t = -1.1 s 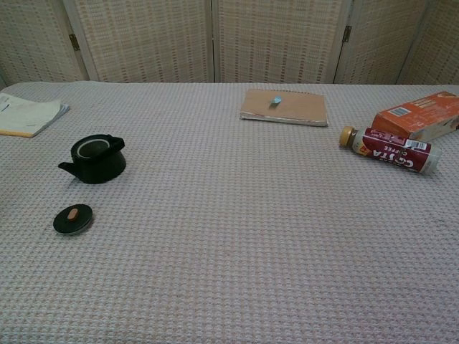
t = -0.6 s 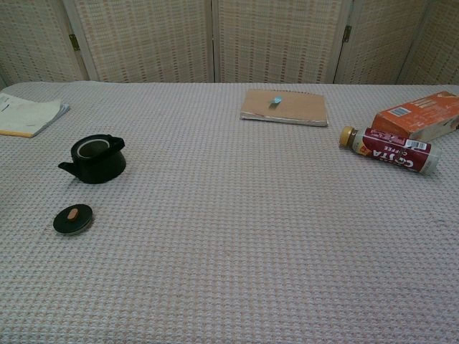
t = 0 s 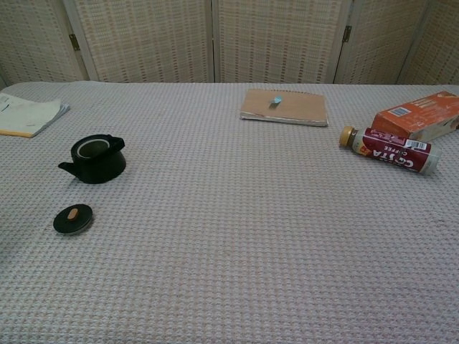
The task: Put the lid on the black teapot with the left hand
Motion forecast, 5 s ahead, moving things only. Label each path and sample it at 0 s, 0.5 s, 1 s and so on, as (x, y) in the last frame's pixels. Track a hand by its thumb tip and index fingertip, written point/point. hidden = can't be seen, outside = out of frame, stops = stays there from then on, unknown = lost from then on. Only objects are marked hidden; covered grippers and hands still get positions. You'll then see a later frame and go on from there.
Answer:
black teapot lid with wooden knob: (73, 219) (73, 219) (73, 219) (73, 219) (73, 219) (66, 211) (48, 169) (61, 139) (77, 140) (84, 142) (88, 146)
left robot hand: outside (17, 229)/(60, 188) (50, 231)/(93, 193) (56, 234)/(96, 201) (59, 236)/(93, 208) (56, 226)/(84, 202) (39, 186)/(64, 158) (54, 154)/(73, 129) (68, 152)/(86, 131) (75, 153)/(93, 133) (80, 153)/(98, 131)

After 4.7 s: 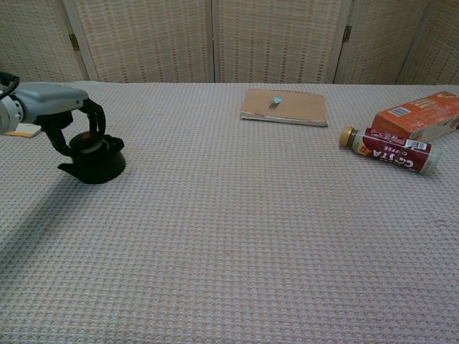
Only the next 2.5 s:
left robot hand: (77, 154)/(95, 134) (82, 153)/(100, 129) (71, 158)/(91, 134) (65, 166)/(86, 141) (49, 159)/(73, 121) (26, 136)/(54, 85)

